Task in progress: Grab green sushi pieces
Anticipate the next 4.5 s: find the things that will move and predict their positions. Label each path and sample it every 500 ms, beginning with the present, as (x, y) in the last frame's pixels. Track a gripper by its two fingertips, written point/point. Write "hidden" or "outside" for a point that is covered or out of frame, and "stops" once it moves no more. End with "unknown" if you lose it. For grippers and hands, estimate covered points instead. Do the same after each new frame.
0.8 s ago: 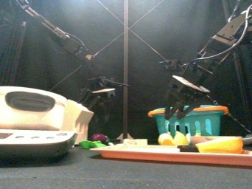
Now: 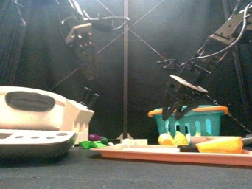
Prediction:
left gripper: (89, 80)/(95, 78) (64, 75)/(69, 77) (43, 72)/(54, 83) (28, 81)/(50, 87) (25, 93)/(47, 95) (21, 97)/(46, 97) (17, 100)/(45, 100) (15, 105)/(45, 104) (14, 107)/(45, 105) (16, 109)/(46, 107)
right gripper: (164, 120)/(176, 120) (161, 123)/(173, 123) (159, 125)/(171, 124) (158, 127)/(171, 126) (155, 129)/(167, 127) (154, 129)/(166, 128) (153, 130)/(166, 129) stops

